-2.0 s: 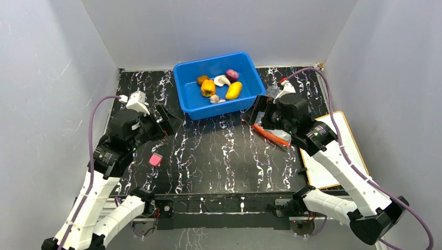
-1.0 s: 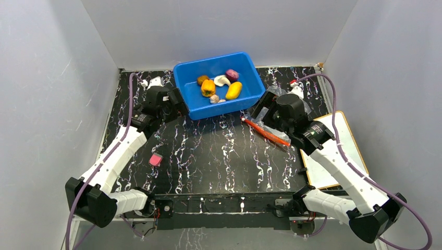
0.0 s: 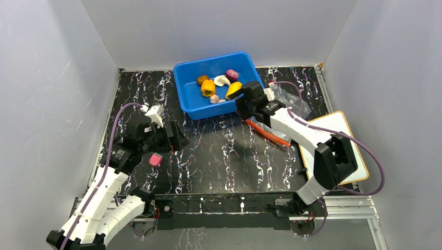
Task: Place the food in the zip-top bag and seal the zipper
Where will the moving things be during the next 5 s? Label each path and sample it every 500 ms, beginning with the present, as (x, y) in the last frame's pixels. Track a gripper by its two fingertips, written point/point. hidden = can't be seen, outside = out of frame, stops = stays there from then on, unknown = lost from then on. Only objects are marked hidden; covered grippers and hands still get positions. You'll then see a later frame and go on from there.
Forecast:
clear zip-top bag with orange zipper: (280, 115) (280, 115) (280, 115) (280, 114) (280, 114) (280, 113) (276, 113) (263, 114) (229, 112) (198, 125) (181, 140)
robot's left gripper: (172, 144)/(189, 142) (169, 145)/(187, 144) (162, 142)/(180, 141) (152, 139)/(171, 136) (149, 142)/(168, 138) (149, 143)/(168, 139) (163, 137)/(178, 134) (175, 130)/(186, 126) (184, 129)/(193, 124) (187, 130)/(196, 125) (180, 129)/(190, 126)
robot's right gripper: (229, 97)/(235, 109) (237, 99)/(251, 107) (257, 130)/(270, 122) (268, 132)/(276, 123) (267, 133)/(275, 123) (274, 128)/(274, 128) (269, 113)/(269, 113) (261, 105)/(261, 105) (242, 117)/(242, 117) (213, 129)/(213, 129) (184, 141)/(184, 141)

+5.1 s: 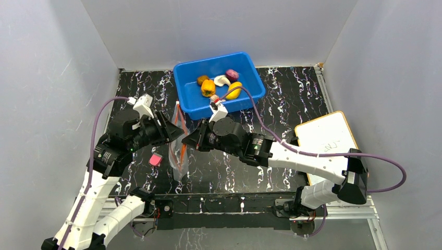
clear zip-top bag with orange zipper: (179, 142) (182, 137) (185, 135) (178, 132) (172, 130) (165, 128) (164, 129) (165, 130) (170, 131) (180, 135) (183, 135)
blue plastic bin: (219, 85) (219, 85) (219, 85) (219, 85) (219, 85) (219, 85) (220, 86) (223, 89) (231, 98) (233, 102) (233, 103)
orange bell pepper: (208, 88) (208, 88) (208, 88) (208, 88) (208, 88) (208, 88) (208, 88) (212, 92) (220, 104) (222, 108) (222, 108)
brown round fruit: (203, 81) (203, 81) (203, 81) (203, 81) (203, 81) (203, 81) (203, 81) (204, 85) (208, 98) (210, 103) (211, 104)
yellow mango: (234, 90) (234, 90) (234, 90) (234, 90) (234, 90) (234, 90) (235, 91) (238, 91) (244, 97) (247, 100) (247, 101)
white mushroom: (222, 81) (222, 81) (222, 81) (222, 81) (222, 81) (222, 81) (222, 81) (223, 83) (227, 91) (228, 95) (229, 96)
purple onion: (232, 75) (232, 75) (232, 75) (232, 75) (232, 75) (232, 75) (232, 75) (233, 76) (233, 83) (235, 86) (235, 86)
garlic bulb: (214, 99) (214, 99) (214, 99) (214, 99) (214, 99) (214, 99) (215, 99) (219, 103) (231, 112) (234, 117) (234, 117)
garlic bulb: (222, 103) (222, 103) (222, 103) (222, 103) (222, 103) hidden hidden hidden (240, 114) (244, 118) (244, 118)
robot's left gripper: (177, 132)/(182, 131) (175, 135)/(175, 135) (167, 131)/(167, 131) (169, 130)/(169, 130) (160, 126)/(160, 126) (157, 129)/(157, 129) (156, 130)/(156, 130) (159, 130)/(159, 130) (166, 130)/(166, 130) (175, 132)/(175, 132) (172, 124)/(172, 124)
robot's right gripper: (182, 141)/(182, 141) (189, 138)/(189, 138) (208, 140)/(208, 140) (198, 127)/(206, 130) (216, 103)/(222, 109) (215, 99)/(220, 107) (215, 104)/(220, 111) (230, 108)/(235, 112) (248, 119)/(255, 122) (244, 115)/(259, 118) (227, 104)/(244, 104)

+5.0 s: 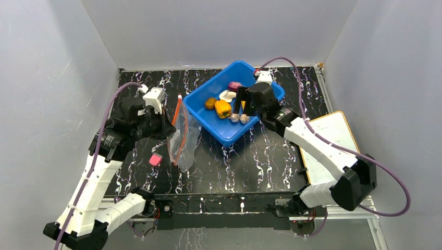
clear zip-top bag with orange zipper: (183, 135) (178, 141) (176, 145) (178, 147) (178, 148) (178, 147) (179, 142) (184, 140) (172, 137) (175, 139) (177, 142)
orange bell pepper: (222, 108) (222, 108) (222, 108) (221, 109) (220, 109) (223, 105) (217, 102) (197, 131) (203, 139) (201, 140) (200, 141)
robot's left gripper: (175, 129)/(175, 129) (177, 138)/(177, 138) (179, 142)/(179, 142) (181, 145)/(181, 145) (181, 145)/(181, 145) (181, 143)/(181, 143) (185, 136)/(185, 136) (187, 133)/(187, 133) (189, 131)/(189, 131) (191, 135)/(191, 135) (192, 135)/(192, 135)
robot's right gripper: (234, 105)/(251, 105) (220, 114)/(235, 111) (214, 112)/(230, 108) (214, 112)/(229, 106) (216, 114)/(227, 109) (217, 108)/(230, 103) (206, 115)/(218, 113) (191, 140)/(202, 140) (197, 145)/(210, 146) (192, 145)/(205, 147) (190, 145)/(202, 148)

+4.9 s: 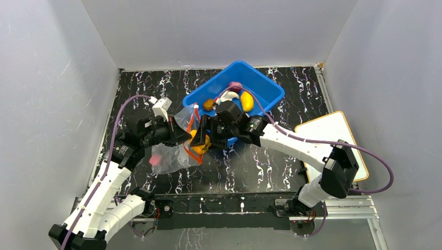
clear zip-top bag with orange zipper: (177, 142) (179, 141) (189, 144) (192, 142) (191, 141) (189, 139) (187, 138) (188, 139) stops
orange bell pepper: (200, 142) (200, 140) (194, 147) (187, 159) (186, 160) (186, 157) (186, 156) (186, 157) stops
robot's left gripper: (192, 136)/(192, 136) (191, 136)/(191, 136) (191, 136)/(191, 136) (191, 137)/(191, 137) (188, 135)/(188, 135) (169, 120)/(169, 120) (179, 133)/(179, 133) (180, 134)/(180, 134) stops
robot's right gripper: (191, 146)/(204, 149) (191, 144)/(204, 147) (195, 144)/(206, 145) (205, 140)/(212, 141) (207, 136)/(207, 136) (206, 137)/(206, 137) (197, 138)/(206, 138) (203, 108)/(216, 109) (208, 103)/(221, 105) (204, 99)/(218, 101) (202, 104)/(215, 106)

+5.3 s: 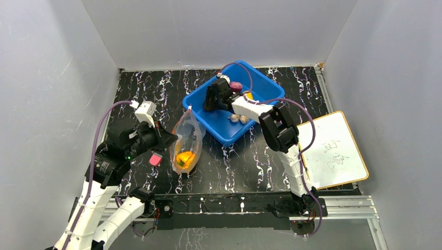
brown round fruit: (209, 105) (213, 100) (218, 95) (218, 97) (202, 114) (196, 127) (192, 139) (189, 149) (188, 155) stops
robot's right gripper: (205, 104)/(214, 105) (209, 100)/(218, 101) (215, 95)/(224, 95) (212, 101)/(222, 100) (195, 120)/(204, 117) (191, 132)/(200, 129) (190, 136)/(203, 130) (190, 136)/(202, 130) (201, 121)/(214, 116) (224, 105)/(237, 100) (233, 103)/(247, 98)

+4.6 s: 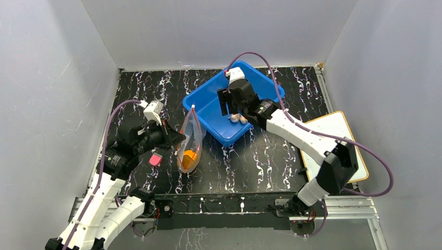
yellow mango: hidden hidden (247, 101) (247, 101) (247, 97) (247, 91) (238, 93) (213, 105) (200, 114) (197, 116) (197, 123)
robot's right gripper: (222, 105)/(235, 101) (232, 103)/(246, 98) (240, 99)/(253, 94) (244, 103)/(255, 98) (243, 100)/(252, 97) (240, 88)/(251, 85) (234, 93)/(244, 91) (203, 109)/(212, 110) (194, 116)/(202, 119) (191, 118)/(198, 122) (192, 126)/(200, 129)

